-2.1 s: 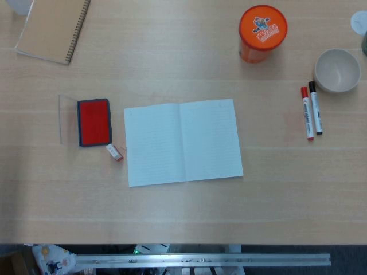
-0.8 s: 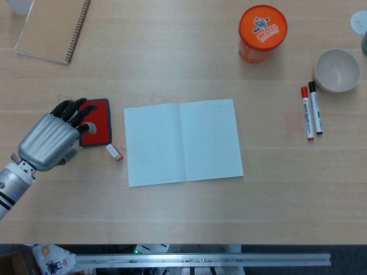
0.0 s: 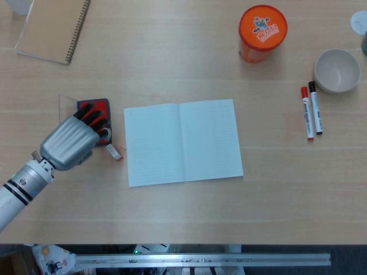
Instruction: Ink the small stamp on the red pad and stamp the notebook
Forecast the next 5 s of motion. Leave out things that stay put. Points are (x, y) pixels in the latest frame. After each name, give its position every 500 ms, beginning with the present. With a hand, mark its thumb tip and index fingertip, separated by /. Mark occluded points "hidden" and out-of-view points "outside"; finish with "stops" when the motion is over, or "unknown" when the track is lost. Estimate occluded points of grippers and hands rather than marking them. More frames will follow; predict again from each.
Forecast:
five-fingered robot hand: (89, 153)/(108, 136) (95, 154)/(112, 139) (96, 155)/(114, 143) (95, 159)/(112, 145) (95, 161)/(112, 147) (97, 154)/(112, 145) (102, 153)/(116, 145) (107, 152)/(120, 144) (109, 152)/(121, 144) (106, 154)/(118, 146) (106, 155)/(117, 148)

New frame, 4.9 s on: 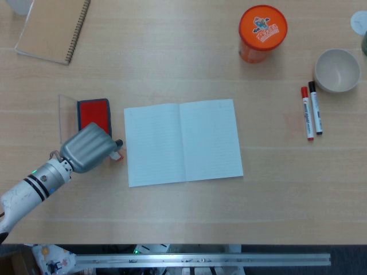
small white stamp: (114, 153) (114, 154) (114, 154) (114, 154) (116, 153) (117, 152) (120, 146) (114, 127) (100, 120) (96, 120) (96, 119)
five-fingered robot hand: (106, 155)/(117, 147) (108, 155)/(119, 149) (111, 155)/(123, 150) (111, 154)/(123, 149) (112, 154)/(123, 148) (113, 152)/(124, 147) (115, 146)/(126, 140) (110, 127)/(122, 122) (95, 120)/(107, 115) (92, 120)/(104, 115) (92, 119)/(104, 114)

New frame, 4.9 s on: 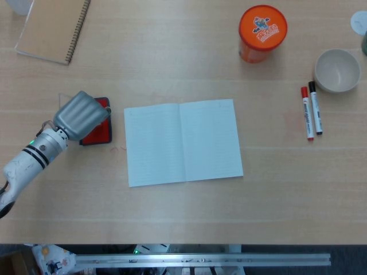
small white stamp: (96, 119) (96, 119) (96, 118) (96, 117) (96, 117) (96, 117) (100, 119) (116, 132) (137, 146) (148, 152) (149, 155)
five-fingered robot hand: (92, 119)/(104, 114) (92, 118)/(104, 113) (91, 117)/(103, 111) (91, 116)/(103, 110) (91, 116)/(103, 110) (92, 116)/(103, 110) (95, 118)/(106, 112) (110, 132)/(122, 126) (132, 146)/(144, 142) (143, 152)/(155, 148) (144, 155)/(155, 151)

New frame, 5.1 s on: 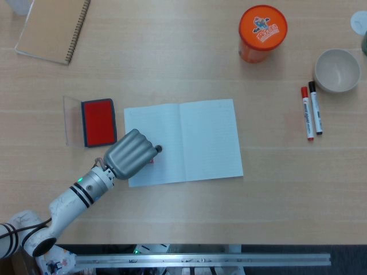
small white stamp: (149, 155) (150, 156) (151, 155) (151, 156) (136, 155) (121, 156) (110, 157) (108, 158) (107, 158) (107, 156) (106, 155)
five-fingered robot hand: (144, 156)/(155, 151) (145, 157)/(157, 152) (147, 156)/(159, 151) (147, 157)/(158, 152) (131, 156)/(143, 151) (116, 157)/(128, 152) (105, 158)/(118, 152) (104, 158)/(116, 153) (102, 159)/(115, 153) (100, 159)/(115, 151) (98, 159)/(115, 146)

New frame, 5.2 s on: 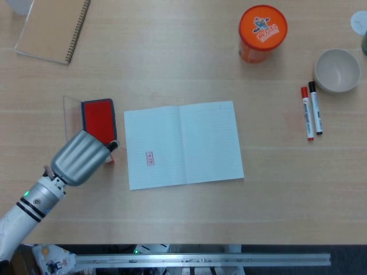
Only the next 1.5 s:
five-fingered robot hand: (97, 159)/(116, 144) (60, 136)/(76, 113) (24, 117)/(33, 93) outside

